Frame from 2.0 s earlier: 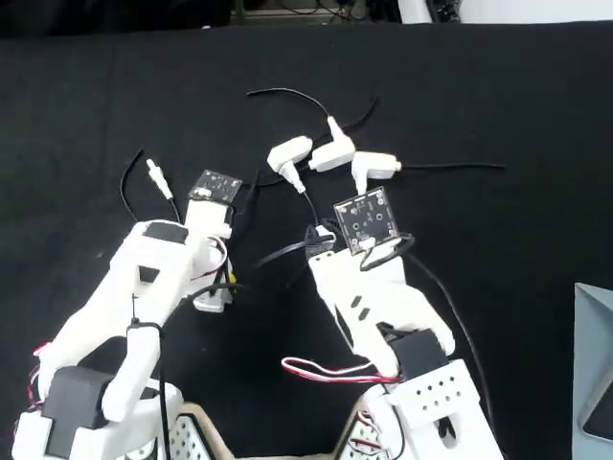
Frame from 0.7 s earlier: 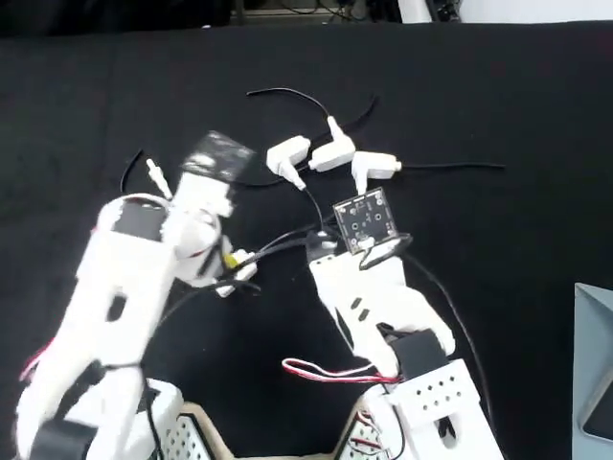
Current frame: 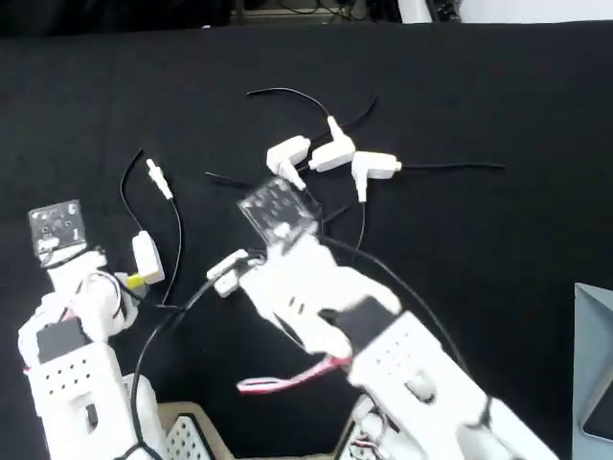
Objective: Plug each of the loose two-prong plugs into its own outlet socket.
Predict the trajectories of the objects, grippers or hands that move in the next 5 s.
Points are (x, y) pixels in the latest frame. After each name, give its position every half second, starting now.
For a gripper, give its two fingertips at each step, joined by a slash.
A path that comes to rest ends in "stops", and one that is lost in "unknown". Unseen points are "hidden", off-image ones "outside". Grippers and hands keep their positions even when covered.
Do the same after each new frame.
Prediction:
white two-prong plug with black cord: (247, 261) (236, 263) (232, 264) (229, 267) (233, 264) (237, 262) (241, 259) (244, 260) (246, 261) (247, 261) (248, 248)
white outlet socket with black cord: (236, 274) (236, 274) (236, 274) (236, 274) (238, 273) (244, 269) (250, 266) (252, 265) (253, 265) (254, 264) (257, 253)
right gripper: (242, 268)/(255, 255) (230, 270)/(242, 256) (226, 272)/(238, 258) (223, 275)/(236, 260) (228, 273)/(240, 258) (232, 272)/(245, 256) (237, 270)/(250, 254) (241, 272)/(256, 250) (244, 273)/(259, 251) (245, 273)/(259, 254) (248, 262)/(262, 243)

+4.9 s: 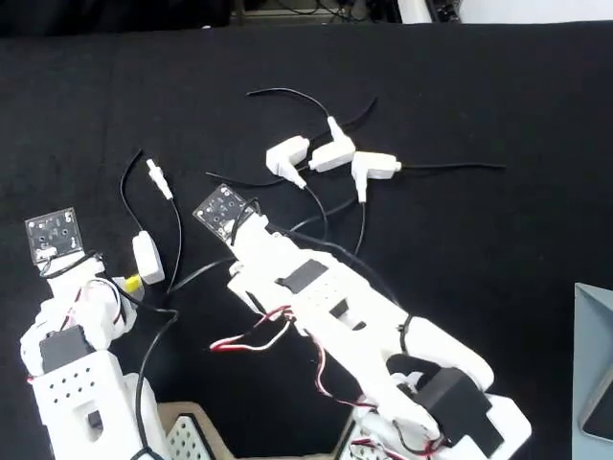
white two-prong plug with black cord: (247, 261) (253, 198) (259, 164) (249, 210) (250, 222) (254, 213) (261, 200) stops
white outlet socket with black cord: (254, 264) (270, 207) (281, 171) (270, 199) (270, 208) (274, 198) (279, 182) stops
joined white plug and socket with black cords: (374, 171) (380, 162) (391, 157) (396, 160) stops
left gripper: (130, 283)/(141, 278) (130, 283)/(141, 279) (130, 283)/(141, 279) (130, 283)/(141, 279) (130, 283)/(141, 279) (130, 283)/(141, 279) (130, 283)/(140, 279) (130, 271)/(143, 266) (132, 243)/(155, 235) (135, 215)/(166, 204) (139, 195)/(175, 180)
right gripper: (245, 273)/(259, 254) (260, 216)/(275, 198) (277, 173)/(298, 155) (282, 193)/(314, 173) (273, 212)/(302, 191) (272, 208)/(299, 187) (290, 199)/(320, 180) (294, 216)/(325, 195) (297, 227)/(329, 206) (301, 238)/(333, 217) (303, 244)/(335, 223)

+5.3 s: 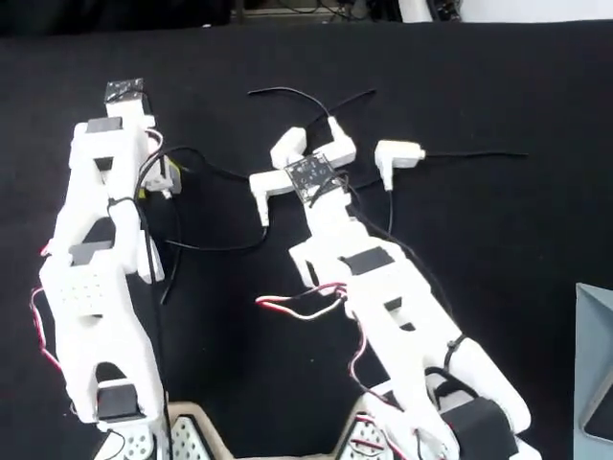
white two-prong plug with black cord: (158, 180) (161, 178) (180, 146) (198, 209) (246, 290) (262, 308) (262, 308) (262, 308) (259, 308) (246, 307) (270, 264)
left gripper: (142, 189)/(176, 172) (156, 179)/(172, 177) (175, 147)/(191, 146) (205, 200)/(222, 204) (239, 276)/(259, 286) (208, 260)/(239, 275) (167, 267)/(189, 273) (125, 275)/(138, 271) (117, 276)/(128, 270) stops
right gripper: (303, 244)/(335, 223) (303, 244)/(335, 223) (305, 244)/(338, 223) (346, 228)/(384, 217) (362, 220)/(401, 212) (352, 228)/(390, 218) (304, 267)/(332, 247) (256, 306)/(275, 277) (244, 324)/(258, 294) (241, 314)/(250, 298) (265, 273)/(278, 258)

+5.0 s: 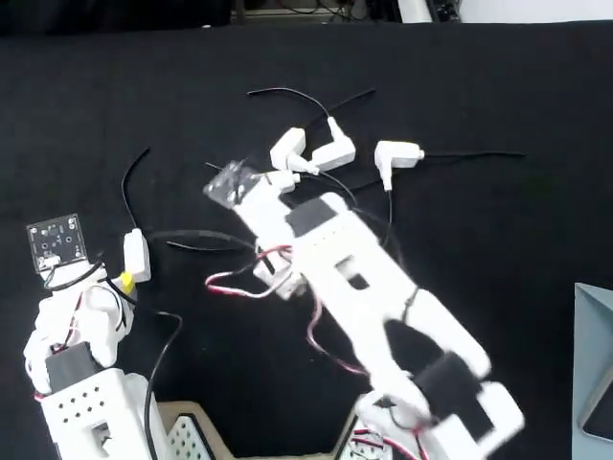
white two-prong plug with black cord: (270, 264) (288, 220) (253, 247) (244, 269) (246, 279) (262, 270) (287, 246) (292, 238) (295, 232) (295, 233) (294, 237)
left gripper: (118, 278)/(129, 273) (137, 253)/(161, 250) (178, 234)/(226, 234) (190, 237)/(237, 242) (185, 235)/(230, 246) (161, 237)/(206, 243) (131, 244)/(176, 239) (134, 252)/(177, 249) (135, 259)/(175, 257) (132, 257)/(168, 256) (131, 251)/(165, 250)
right gripper: (265, 273)/(278, 258) (284, 227)/(300, 218) (249, 255)/(264, 244) (238, 278)/(252, 265) (239, 287)/(254, 274) (256, 278)/(271, 265) (280, 251)/(297, 240) (284, 242)/(301, 232) (287, 236)/(305, 227) (287, 238)/(305, 229) (286, 242)/(303, 232)

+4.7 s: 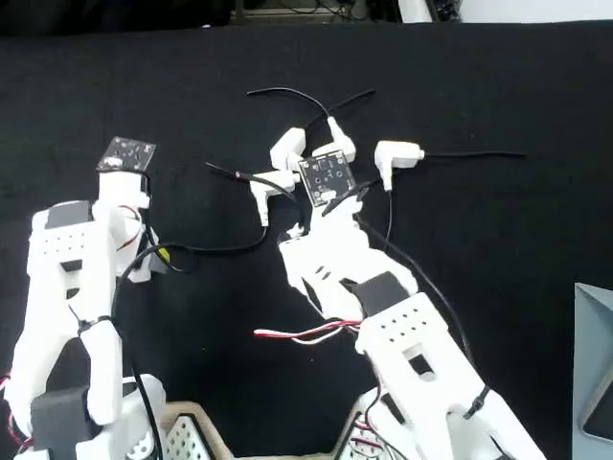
white two-prong plug with black cord: (295, 234) (294, 239) (288, 245) (286, 246) (286, 246) (286, 246) (286, 246) (286, 246) (302, 241) (310, 240) (272, 268)
white outlet socket with black cord: (136, 255) (136, 255) (136, 255) (136, 255) (139, 255) (156, 255) (158, 255) (157, 253) (180, 275) (203, 297) (203, 298)
left gripper: (132, 254)/(167, 253) (130, 249)/(165, 248) (149, 252)/(184, 255) (135, 244)/(170, 245) (124, 236)/(159, 235) (159, 237)/(196, 239) (150, 243)/(189, 244) (145, 250)/(173, 249) (171, 275)/(194, 278) (190, 297)/(211, 306) (150, 294)/(168, 300)
right gripper: (287, 239)/(305, 229) (285, 243)/(303, 234) (280, 250)/(297, 240) (279, 251)/(296, 241) (279, 251)/(296, 241) (279, 251)/(296, 241) (279, 251)/(296, 241) (279, 251)/(296, 241) (294, 244)/(311, 236) (301, 243)/(319, 235) (264, 273)/(279, 262)

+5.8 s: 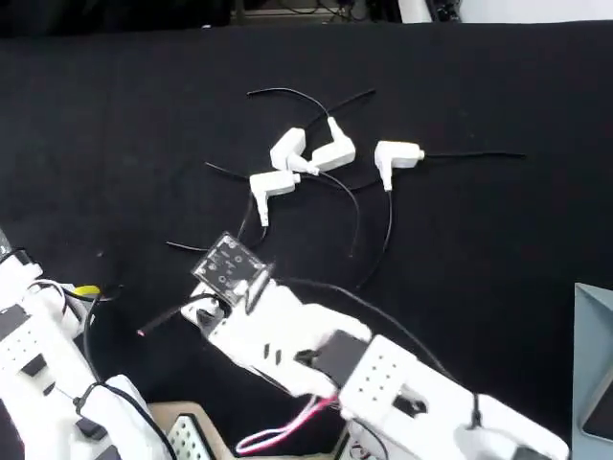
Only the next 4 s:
white two-prong plug with black cord: (213, 312) (204, 308) (196, 304) (193, 303) (193, 304) (194, 305) (207, 294) (268, 235) (315, 203)
white outlet socket with black cord: (204, 299) (204, 300) (203, 301) (203, 301) (203, 302) (204, 304) (216, 294) (280, 237) (326, 206)
right gripper: (205, 319)/(216, 304) (197, 315)/(209, 300) (189, 311)/(201, 296) (187, 310)/(198, 295) (188, 312)/(198, 297) (192, 314)/(202, 296) (207, 304)/(217, 285) (269, 246)/(284, 228) (311, 213)/(332, 197)

